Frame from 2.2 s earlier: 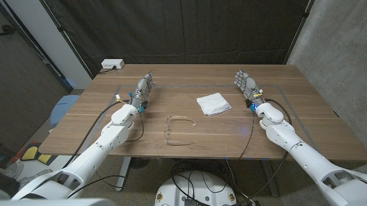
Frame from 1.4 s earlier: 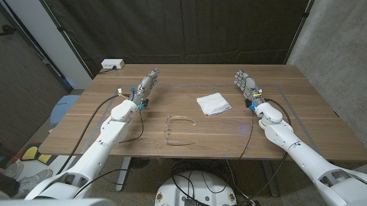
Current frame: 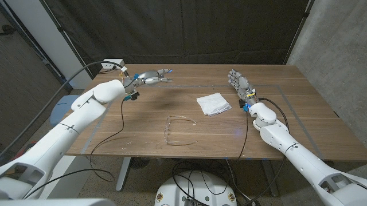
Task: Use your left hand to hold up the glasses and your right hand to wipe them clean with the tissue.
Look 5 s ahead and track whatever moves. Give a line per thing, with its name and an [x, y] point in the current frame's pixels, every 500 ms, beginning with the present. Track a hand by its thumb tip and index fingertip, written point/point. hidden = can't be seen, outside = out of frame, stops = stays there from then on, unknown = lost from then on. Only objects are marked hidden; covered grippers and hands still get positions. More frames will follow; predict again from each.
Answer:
left robot hand: [173, 80]/[172, 70] [173, 86]/[178, 74] [173, 92]/[184, 78] [174, 96]/[190, 83] [171, 101]/[194, 91] [169, 106]/[192, 101] [168, 113]/[190, 111] [165, 119]/[186, 118] [161, 124]/[181, 125] [159, 126]/[177, 127] [158, 129]/[173, 130]
right robot hand: [231, 84]/[233, 70] [229, 84]/[231, 70] [228, 84]/[229, 71] [229, 84]/[231, 71] [231, 85]/[234, 72] [232, 87]/[235, 74] [232, 88]/[236, 75] [232, 89]/[236, 77] stops

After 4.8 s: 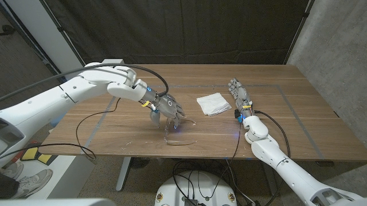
clear-framed glasses: [179, 130] [179, 130] [179, 130] [179, 130] [178, 130] [179, 129] [182, 125] [186, 117] [191, 105] [195, 94] [195, 83]
left robot hand: [158, 128]/[175, 129] [157, 130]/[171, 131] [158, 129]/[170, 130] [160, 129]/[169, 131] [162, 129]/[167, 131] [164, 127]/[168, 129] [168, 122]/[171, 123] [173, 115]/[176, 116] [177, 106]/[181, 106] [182, 97]/[186, 96] [184, 91]/[188, 90]

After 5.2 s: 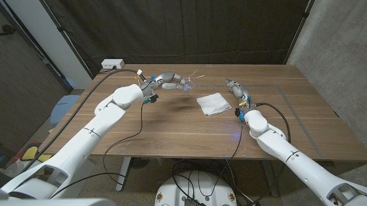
clear-framed glasses: [195, 79] [192, 75] [186, 72] [181, 70] [178, 70] stops
white tissue: [214, 104] [214, 104] [214, 104] [214, 104] [214, 104] [213, 105] [213, 105] [213, 106] [212, 103] [210, 99] [208, 96]
flat white tissue: [214, 105] [214, 105] [214, 105] [214, 105] [214, 105] [214, 105] [214, 107] [214, 108] [213, 110] [212, 112] [210, 114]
left robot hand: [185, 89]/[189, 88] [185, 85]/[189, 84] [181, 81]/[185, 79] [178, 78]/[181, 76] [175, 78]/[178, 75] stops
right robot hand: [230, 88]/[227, 79] [225, 90]/[220, 82] [215, 92]/[217, 85] [210, 96]/[215, 88] [207, 101]/[213, 91] [205, 105]/[211, 94] [207, 107]/[211, 96] [210, 107]/[212, 99] [209, 104]/[210, 97] [209, 101]/[208, 95] [209, 98]/[206, 93]

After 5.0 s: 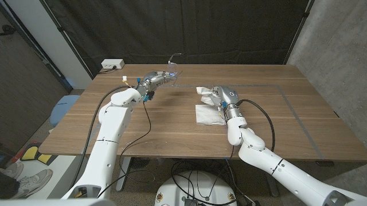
clear-framed glasses: [175, 70] [180, 70] [185, 70] [190, 68] [195, 67] [198, 68] [200, 68] stops
white tissue: [208, 96] [214, 85] [221, 75] [222, 70] [217, 69] [209, 66] [200, 63] [193, 64] [191, 65] [194, 66] [202, 66]
left robot hand: [173, 78]/[176, 76] [177, 77]/[180, 75] [181, 76]/[185, 75] [185, 74]/[189, 72] [188, 72]/[192, 71] [192, 73]/[196, 71] [194, 73]/[198, 72] stops
right robot hand: [209, 98]/[206, 93] [215, 88]/[213, 83] [221, 78]/[219, 72] [223, 75]/[220, 68] [219, 74]/[215, 67] [212, 71]/[207, 64] [203, 68]/[198, 62] [196, 69]/[191, 62] [194, 70]/[189, 63] [198, 70]/[192, 64] [205, 69]/[200, 64]

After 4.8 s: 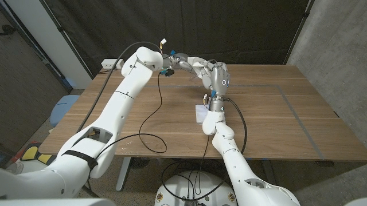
clear-framed glasses: [200, 70] [201, 70] [201, 70] [202, 69] [203, 69] [204, 70] [203, 70] [198, 70] [192, 72] [184, 77] [178, 81]
white tissue: [198, 68] [206, 64] [202, 65] [198, 69] [200, 67] [210, 61] [223, 58] [228, 62] [227, 70] [222, 81] [218, 89]
left robot hand: [195, 73]/[199, 73] [197, 74]/[201, 73] [196, 73]/[200, 72] [197, 72]/[201, 72] [198, 73]/[202, 72] [199, 74]/[202, 73] [197, 74]/[201, 73] [192, 74]/[196, 73] [186, 76]/[190, 75] [180, 79]/[184, 79] [174, 83]/[178, 83]
right robot hand: [202, 70]/[197, 65] [210, 68]/[205, 62] [206, 69]/[201, 63] [199, 71]/[196, 66] [203, 70]/[198, 64] [214, 65]/[209, 59] [225, 63]/[221, 56] [230, 67]/[227, 60] [229, 74]/[226, 69] [225, 84]/[223, 80] [221, 92]/[219, 87]

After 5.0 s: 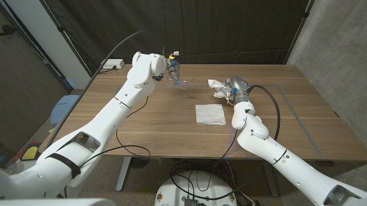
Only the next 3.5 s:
clear-framed glasses: [178, 81] [174, 86] [172, 90] [170, 93] [171, 93] [172, 92] [171, 87] [170, 80]
white tissue: [218, 89] [217, 95] [217, 97] [217, 99] [216, 100] [214, 102] [214, 104] [214, 105]
left robot hand: [174, 83]/[178, 83] [170, 88]/[174, 88] [168, 91]/[172, 92] [166, 95]/[171, 96] [166, 100]/[172, 98] [167, 104]/[174, 99] [166, 101]/[172, 94] [166, 98]/[174, 90]
right robot hand: [221, 92]/[219, 87] [219, 96]/[218, 92] [218, 97]/[218, 92] [216, 98]/[219, 93] [213, 98]/[218, 91] [209, 97]/[217, 88] [204, 97]/[213, 88] [202, 96]/[211, 88]

